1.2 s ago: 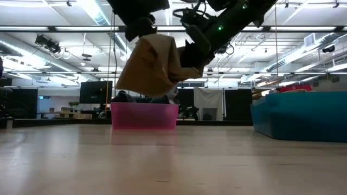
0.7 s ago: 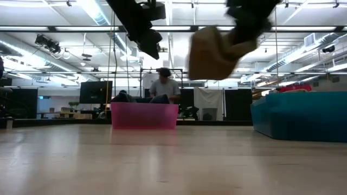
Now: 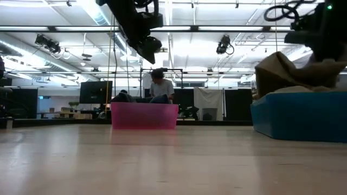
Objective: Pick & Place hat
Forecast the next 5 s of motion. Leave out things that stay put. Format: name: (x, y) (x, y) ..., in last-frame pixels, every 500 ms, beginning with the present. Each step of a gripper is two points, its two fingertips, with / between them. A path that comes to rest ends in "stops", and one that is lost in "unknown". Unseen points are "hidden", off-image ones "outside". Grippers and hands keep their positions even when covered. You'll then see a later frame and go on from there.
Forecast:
tan cloth hat: (297, 77) (308, 81) (324, 80) (325, 79) (320, 81) (299, 84) (278, 89) (261, 90) stops
teal plastic bin: (311, 116) (310, 116) (319, 116) (319, 116) (317, 116) (303, 116) (286, 116) (264, 116) stops
robot's left gripper: (149, 58)/(154, 63) (147, 60)/(152, 65) (146, 60)/(152, 65) (146, 60)/(152, 65) (144, 62)/(149, 67) (144, 62)/(149, 67) (144, 62)/(150, 67) (147, 58)/(151, 63) (127, 29)/(130, 27) (119, 37)/(120, 33) (102, 43)/(100, 38)
robot's right gripper: (324, 77)/(326, 77) (342, 93)/outside outside outside outside (345, 124)/(345, 124) (300, 121)/(300, 121) (267, 68)/(267, 68) (247, 24)/(247, 24) (261, 31)/(261, 32) (273, 39)/(273, 39)

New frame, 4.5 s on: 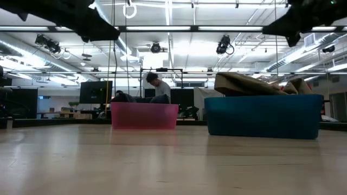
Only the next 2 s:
robot's left gripper: (119, 37)/(120, 33) (102, 43)/(100, 38) (100, 46)/(96, 42) (99, 55)/(96, 51) (99, 56)/(96, 51)
robot's right gripper: (261, 31)/(261, 32) (273, 39)/(273, 39) (266, 50)/(266, 50) stops

